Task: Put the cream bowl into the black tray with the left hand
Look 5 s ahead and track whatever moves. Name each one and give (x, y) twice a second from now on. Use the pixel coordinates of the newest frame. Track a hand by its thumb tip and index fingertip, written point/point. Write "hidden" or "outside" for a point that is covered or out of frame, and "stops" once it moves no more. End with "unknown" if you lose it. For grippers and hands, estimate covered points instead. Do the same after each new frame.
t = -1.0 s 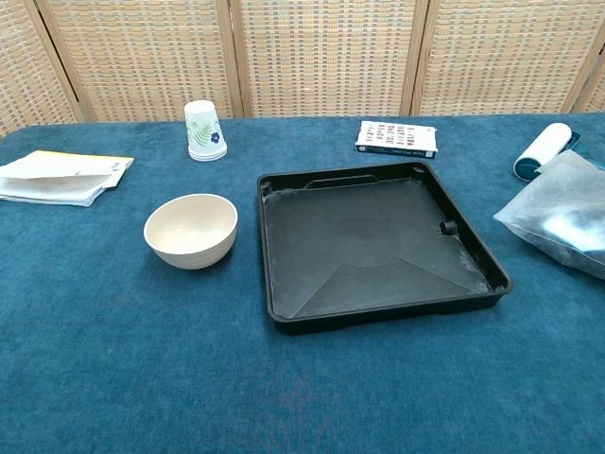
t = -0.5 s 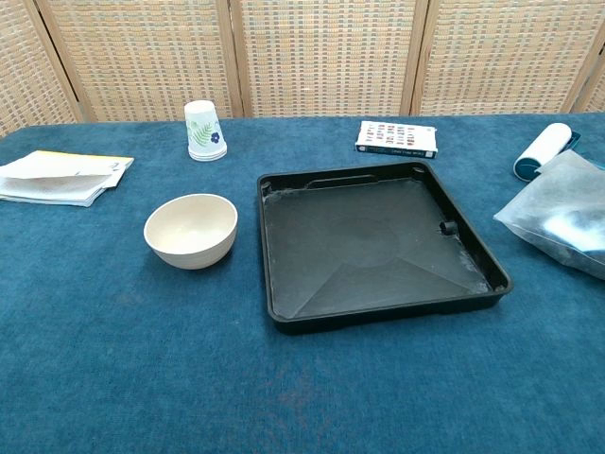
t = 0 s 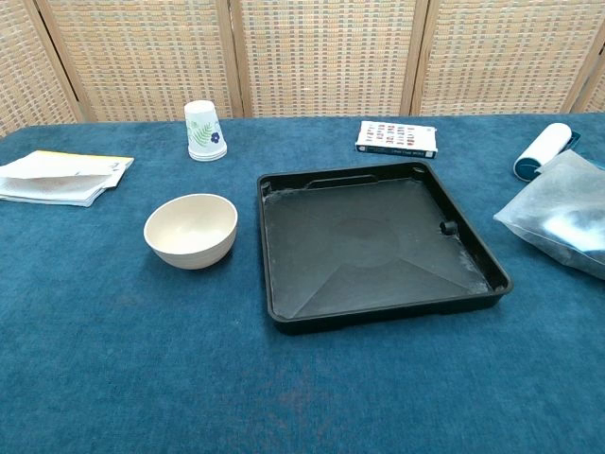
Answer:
cream bowl: (191, 231) (191, 231) (191, 231) (191, 231) (191, 231) (191, 231) (188, 227) (197, 213) (218, 186) (289, 175) (359, 195)
left robot hand: outside outside (66, 238)/(85, 197) (104, 238)/(118, 211) (130, 251)/(145, 227) (141, 258)/(154, 237) (152, 255)/(160, 242) (165, 240)/(170, 231) (184, 211)/(190, 202) (251, 197)/(257, 189) (322, 213)/(328, 205)

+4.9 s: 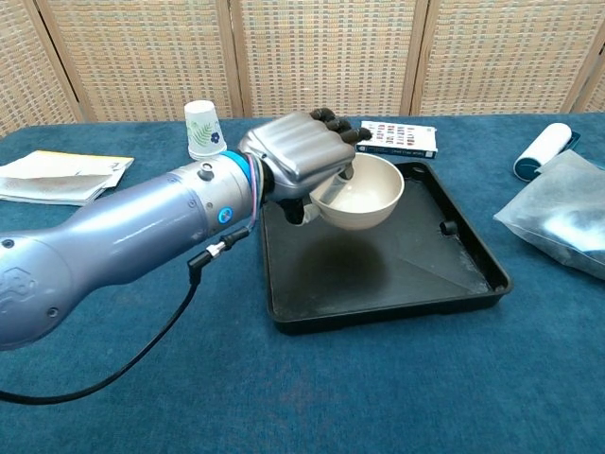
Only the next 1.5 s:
cream bowl: (356, 190) (372, 217) stops
left robot hand: (319, 209)/(325, 201) (332, 235)/(354, 214) (317, 230)/(380, 159) (299, 181)/(364, 82)

